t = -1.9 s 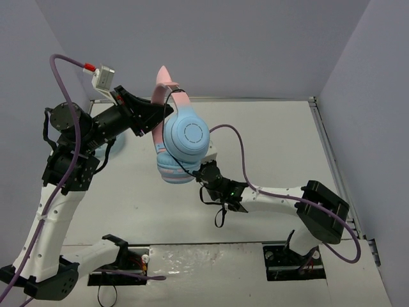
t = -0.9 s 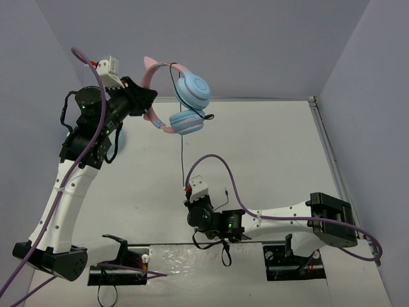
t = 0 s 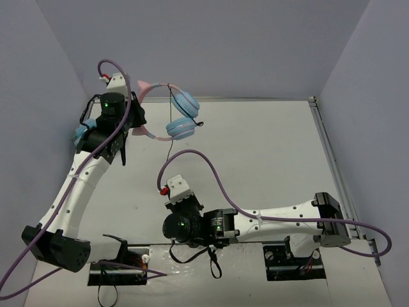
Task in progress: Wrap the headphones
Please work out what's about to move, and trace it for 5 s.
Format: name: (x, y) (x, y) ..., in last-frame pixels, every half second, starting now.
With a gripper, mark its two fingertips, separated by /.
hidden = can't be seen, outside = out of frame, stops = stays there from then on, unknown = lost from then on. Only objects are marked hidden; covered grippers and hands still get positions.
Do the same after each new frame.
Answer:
pink and blue cat-ear headphones: (169, 112) (172, 124) (180, 137) (181, 152) (182, 162) (185, 172) (185, 177) (181, 164) (180, 153) (185, 139) (186, 129)
thin black headphone cable: (175, 122) (179, 131) (190, 142) (188, 161) (190, 162) (192, 167) (192, 170) (187, 159) (185, 148) (187, 137) (186, 130)
robot's left gripper: (139, 111)/(142, 110) (143, 123)/(146, 122) (154, 134)/(157, 134) (158, 149)/(161, 150) (157, 155)/(160, 156) (160, 162)/(163, 163) (162, 163)/(164, 164) (150, 149)/(154, 150) (150, 136)/(153, 137) (153, 122)/(156, 122) (153, 115)/(156, 115)
robot's right gripper: (180, 191)/(182, 190) (192, 169)/(193, 169) (209, 151)/(211, 150) (223, 138)/(225, 137) (238, 121)/(239, 121) (242, 109)/(243, 108) (232, 116)/(233, 115) (218, 129)/(220, 128) (201, 146)/(202, 146) (184, 159)/(185, 158) (169, 172)/(170, 171)

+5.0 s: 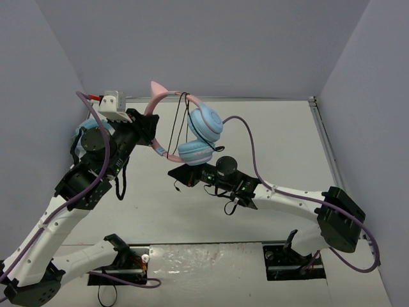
pink and blue cat-ear headphones: (187, 128) (185, 122) (181, 117) (182, 116) (183, 119) (183, 121) (186, 129) (191, 139) (197, 146) (204, 152) (208, 158)
thin black headphone cable: (186, 130) (184, 128) (181, 126) (181, 126) (182, 127) (184, 124) (189, 131) (196, 138) (203, 146) (211, 151) (215, 157)
robot's left gripper: (153, 114)/(156, 114) (150, 109)/(153, 109) (144, 108)/(148, 107) (145, 108)/(149, 108) (147, 113)/(151, 113) (148, 114)/(151, 114) (155, 121)/(158, 121) (163, 128)/(166, 129) (171, 134)/(174, 135) (180, 138)/(183, 139) (186, 148)/(189, 149)
robot's right gripper: (169, 173)/(169, 172) (166, 179)/(166, 179) (161, 185)/(162, 184) (158, 191)/(158, 190) (155, 191)/(156, 191) (170, 171)/(171, 171) (183, 165)/(184, 165) (197, 158)/(198, 157) (204, 152)/(205, 151) (209, 148)/(211, 147) (209, 152)/(210, 151)

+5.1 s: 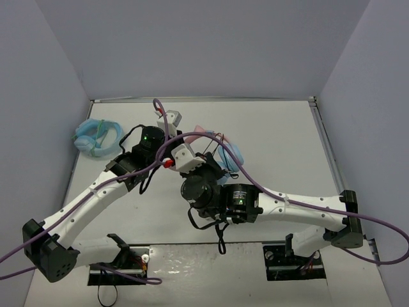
pink and blue cat-ear headphones: (209, 160) (209, 162) (208, 165) (205, 170) (202, 172) (200, 174) (199, 175) stops
thin black headphone cable: (216, 159) (216, 161) (214, 164) (211, 169) (208, 172) (206, 174) (205, 176) (204, 176) stops
robot's left gripper: (187, 149)/(190, 150) (188, 150)/(191, 151) (187, 156)/(189, 156) (187, 158)/(189, 159) (183, 162)/(185, 163) (179, 165)/(182, 165) (179, 166)/(182, 166) (179, 167)/(181, 168) (176, 170)/(179, 170) stops
robot's right gripper: (208, 152)/(209, 151) (204, 154)/(205, 153) (203, 153)/(204, 152) (203, 148)/(205, 146) (200, 151)/(201, 149) (204, 154)/(206, 153) (206, 155)/(208, 153) (206, 154)/(209, 152) (203, 158)/(208, 155) (203, 159)/(210, 154) (208, 155)/(217, 149)

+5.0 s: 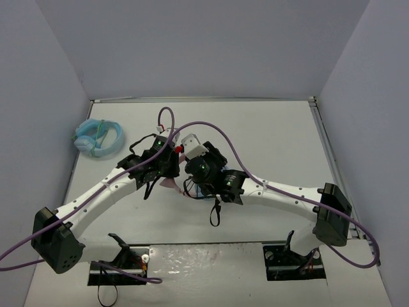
pink and blue cat-ear headphones: (197, 174) (196, 173) (196, 173) (196, 172) (199, 171) (202, 169) (204, 166) (204, 169) stops
thin black headphone cable: (201, 175) (200, 174) (200, 174) (201, 174) (202, 172) (205, 170) (207, 168) (207, 170) stops
robot's left gripper: (176, 169)/(179, 169) (175, 169)/(178, 169) (175, 169)/(178, 170) (176, 169)/(179, 169) (177, 169)/(180, 169) (185, 161)/(188, 161) (186, 161)/(189, 161) (186, 163)/(188, 163) stops
robot's right gripper: (208, 155)/(216, 149) (209, 153)/(219, 147) (209, 150)/(221, 142) (209, 150)/(221, 142) (208, 147)/(223, 140) (210, 147)/(227, 141) (216, 148)/(233, 143) (219, 152)/(237, 148) (221, 155)/(239, 151) stops

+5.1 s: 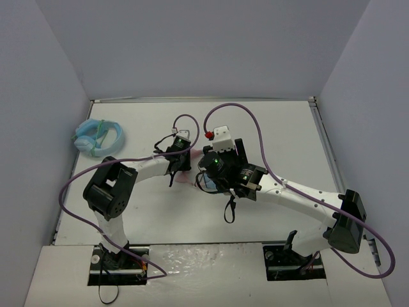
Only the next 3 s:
robot's left gripper: (184, 166)/(188, 166) (183, 166)/(188, 166) (182, 166)/(188, 166) (180, 166)/(190, 166) (169, 159)/(189, 160) (151, 152)/(176, 152) (138, 154)/(163, 153)

